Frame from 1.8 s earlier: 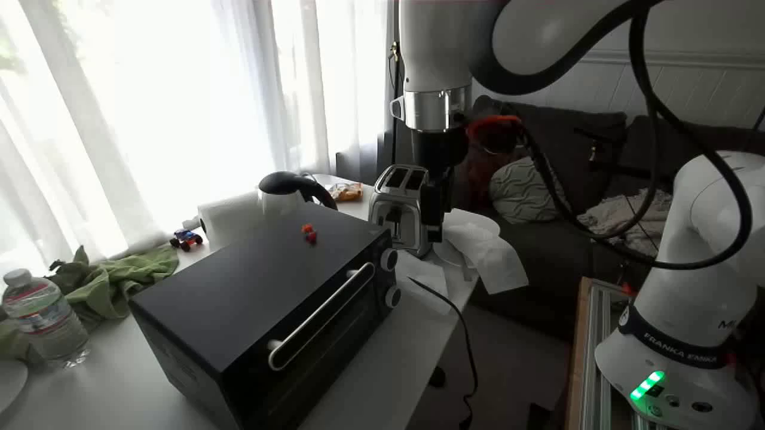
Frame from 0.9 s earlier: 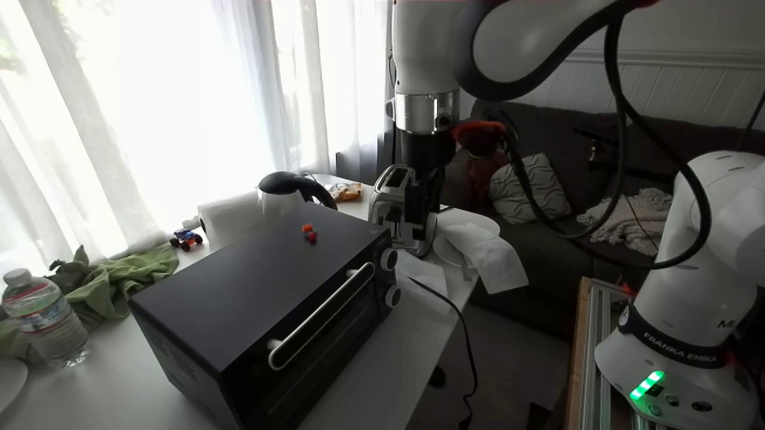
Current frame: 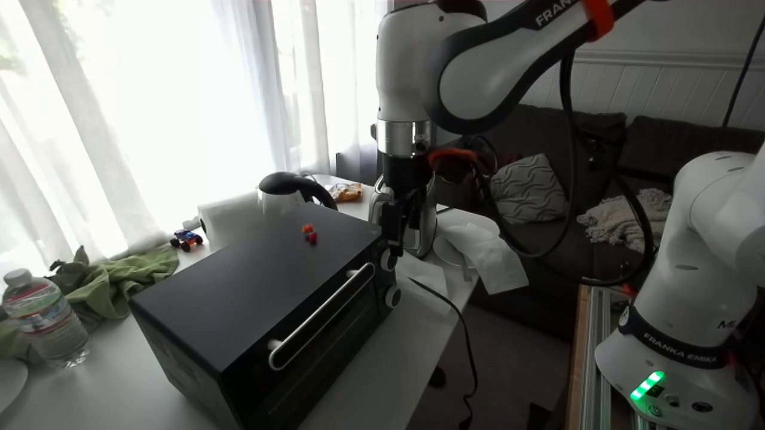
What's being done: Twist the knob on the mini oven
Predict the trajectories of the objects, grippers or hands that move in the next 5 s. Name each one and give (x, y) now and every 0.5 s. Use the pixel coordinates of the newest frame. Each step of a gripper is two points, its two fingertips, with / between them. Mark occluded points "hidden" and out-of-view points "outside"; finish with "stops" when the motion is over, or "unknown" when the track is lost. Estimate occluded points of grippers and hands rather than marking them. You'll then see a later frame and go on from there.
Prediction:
gripper: (414, 228)/(397, 253) (415, 229)/(399, 254) (413, 228)/(399, 253) (408, 230)/(396, 255) (407, 234)/(396, 259) (402, 245)/(393, 266) (398, 256)/(394, 266) (401, 258)/(398, 264) (399, 249)/(389, 266) stops

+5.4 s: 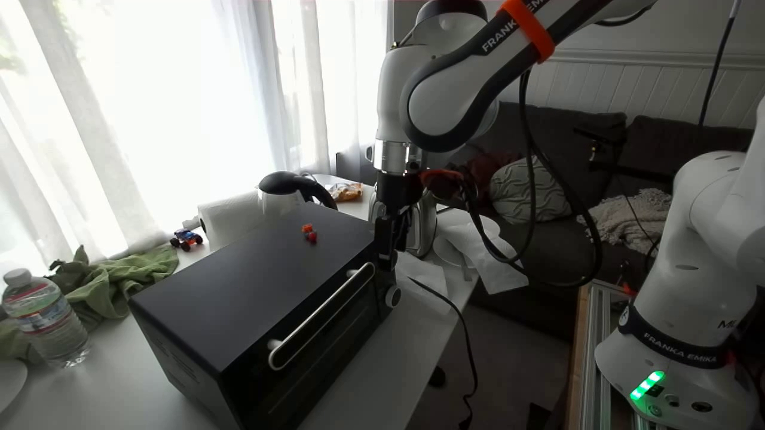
gripper: (400, 251)/(386, 269) (399, 257)/(386, 272) (398, 260)/(389, 270) (397, 261)/(389, 270) (396, 266)/(390, 269) (396, 270)/(390, 267) (396, 272)/(391, 265) (396, 272)/(390, 264) (395, 276)/(384, 264) (397, 276)/(384, 265) (404, 255)/(391, 251)

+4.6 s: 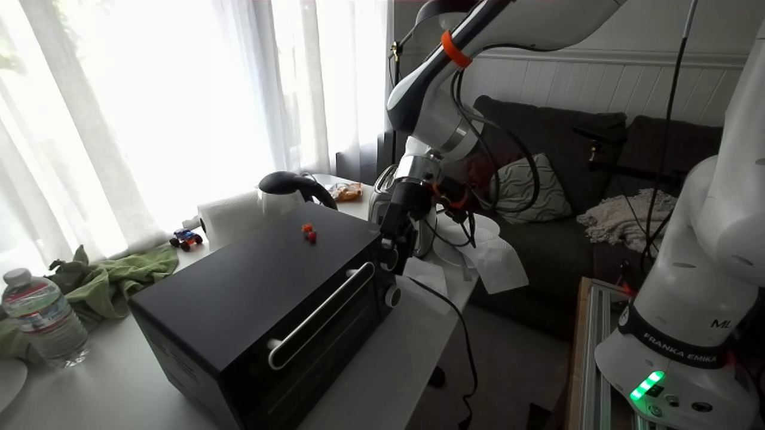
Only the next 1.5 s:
gripper: (399, 275)/(386, 265) (404, 250)/(391, 247) (417, 230)/(404, 235) (431, 212)/(417, 225)

